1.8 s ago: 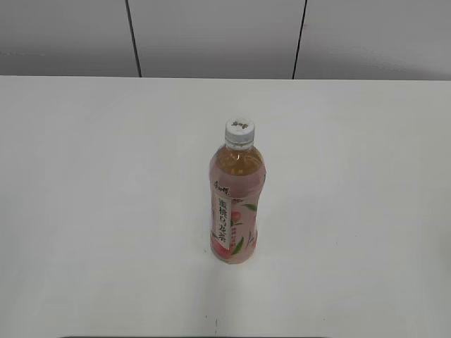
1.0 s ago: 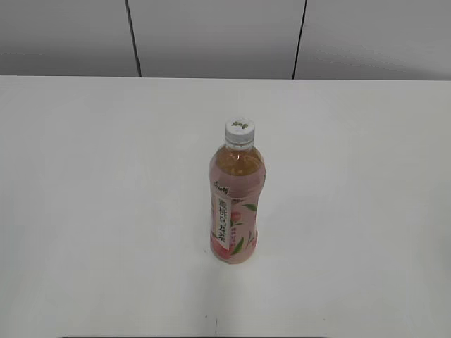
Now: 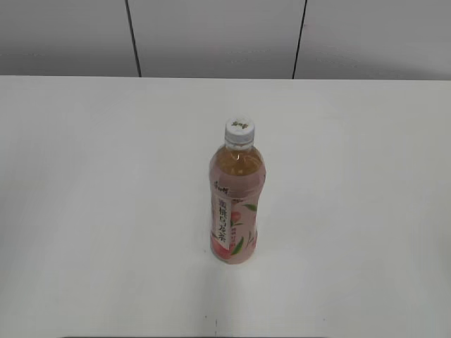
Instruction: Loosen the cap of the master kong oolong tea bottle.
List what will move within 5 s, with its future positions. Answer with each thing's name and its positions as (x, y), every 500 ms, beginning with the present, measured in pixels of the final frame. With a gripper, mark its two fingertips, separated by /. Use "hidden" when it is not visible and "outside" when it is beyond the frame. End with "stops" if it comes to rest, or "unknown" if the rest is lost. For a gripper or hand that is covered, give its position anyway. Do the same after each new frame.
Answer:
pink oolong tea bottle: (236, 199) (236, 199) (236, 199) (236, 199) (236, 199) (236, 199) (236, 199) (234, 195) (234, 194) (236, 197) (237, 209)
white bottle cap: (240, 130) (240, 130) (240, 130) (240, 130) (240, 130) (240, 130) (240, 130) (238, 127) (238, 127) (243, 130) (244, 143)
robot's left gripper: outside outside (27, 150)/(64, 165) (96, 173)/(129, 197) (166, 214)/(193, 245) (205, 200)/(231, 232) (228, 175)/(254, 205) (241, 178)/(260, 200) (242, 176)/(259, 196) (245, 183)/(261, 205) (253, 187)/(268, 211)
robot's right gripper: outside outside outside outside outside outside outside outside outside outside (402, 154)/(428, 152)

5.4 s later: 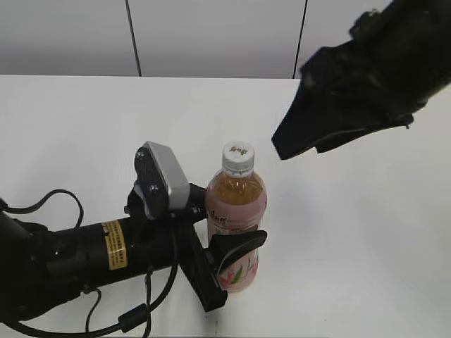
robot's right gripper: (283, 149)/(311, 144) (239, 106)/(273, 106) (228, 146)/(262, 139) (217, 162)/(252, 155) (226, 165)/(244, 154) (237, 171)/(231, 150) (217, 149)/(229, 118) (213, 142)/(256, 135) (230, 173)/(268, 164) (237, 175)/(256, 164) (254, 174)/(243, 153)

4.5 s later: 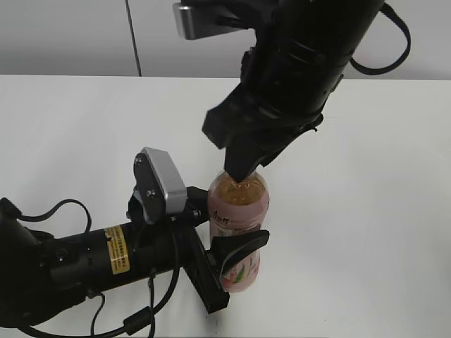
white bottle cap: (240, 156) (241, 157) (241, 157) (241, 156) (241, 156) (241, 156) (241, 156) (241, 154) (253, 151) (320, 186) (387, 222)
robot's right gripper: (238, 175)/(256, 163) (254, 174)/(243, 152) (241, 183)/(232, 144) (212, 142)/(255, 130) (209, 158)/(250, 153) (223, 159)/(247, 155) (230, 167)/(237, 149) (238, 170)/(229, 149) (241, 156)/(230, 134) (270, 131)/(267, 109) (369, 221)/(383, 209)

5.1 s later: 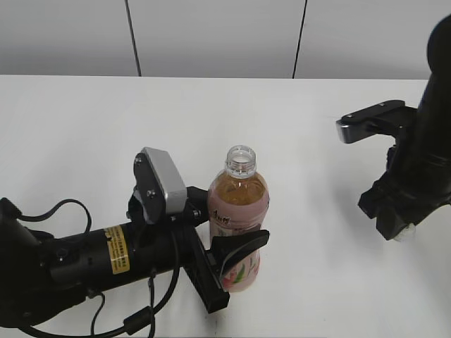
white bottle cap: (403, 230) (400, 235) (393, 239) stops
robot's left gripper: (249, 209)/(263, 233) (249, 209)/(263, 233) (249, 209)/(263, 233) (247, 207)/(262, 230) (245, 206)/(262, 232) (239, 208)/(261, 240) (232, 204)/(255, 236) (214, 219)/(237, 251) (153, 194)/(183, 218) (20, 122)/(55, 119) outside
robot's right gripper: (382, 233)/(397, 224) (396, 220)/(414, 216) (381, 241)/(408, 236) (376, 241)/(410, 236) (375, 241)/(410, 236) (375, 241)/(410, 236) (376, 242)/(411, 237) (377, 244)/(412, 239) (386, 221)/(422, 215) (390, 216)/(427, 209) (395, 223)/(432, 216)

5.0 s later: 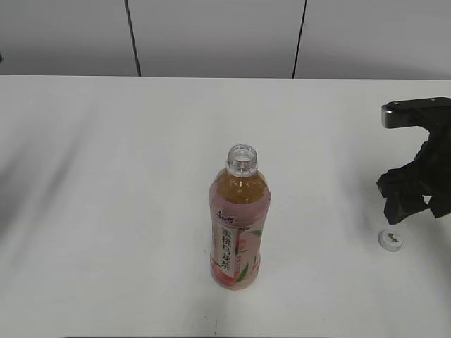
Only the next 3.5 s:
robot's right gripper: (394, 221)/(430, 214) (437, 233)/outside outside outside stops

